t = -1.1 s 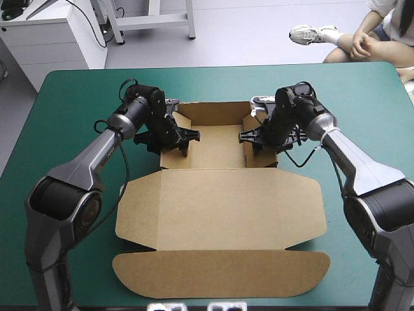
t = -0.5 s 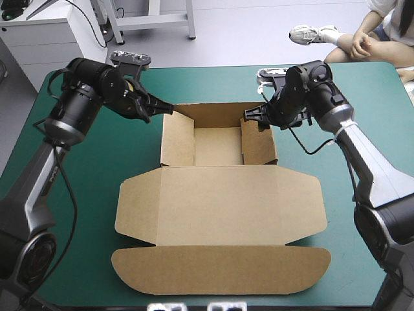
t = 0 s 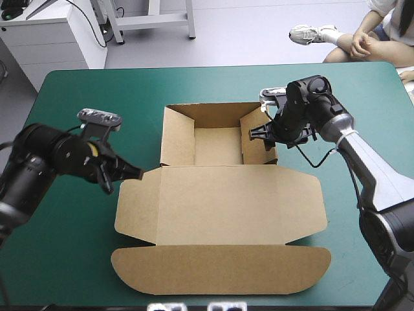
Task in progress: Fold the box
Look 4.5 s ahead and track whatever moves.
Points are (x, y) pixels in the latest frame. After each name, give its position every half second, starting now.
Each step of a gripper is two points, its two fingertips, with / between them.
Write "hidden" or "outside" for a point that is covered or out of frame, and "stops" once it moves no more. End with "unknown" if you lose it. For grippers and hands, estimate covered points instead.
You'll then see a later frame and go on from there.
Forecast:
brown cardboard box: (221, 205) (224, 209) (260, 185) (336, 134) (359, 153) (364, 166) (364, 168) stops
left gripper: (115, 166)/(110, 193) (94, 204)/(88, 222) (80, 227)/(75, 240) (80, 228)/(75, 241) (80, 225)/(75, 237) (81, 216)/(77, 228) (80, 209)/(75, 221) (78, 208)/(74, 219) (73, 224)/(72, 233) (67, 240)/(70, 247)
right gripper: (268, 150)/(290, 148) (267, 158)/(279, 157) (302, 141)/(310, 141) (385, 103)/(393, 103) (410, 124)/(413, 126) (404, 135)/(412, 136) (382, 110)/(401, 112) (364, 104)/(390, 106) (358, 155)/(374, 156) (351, 206)/(359, 206)

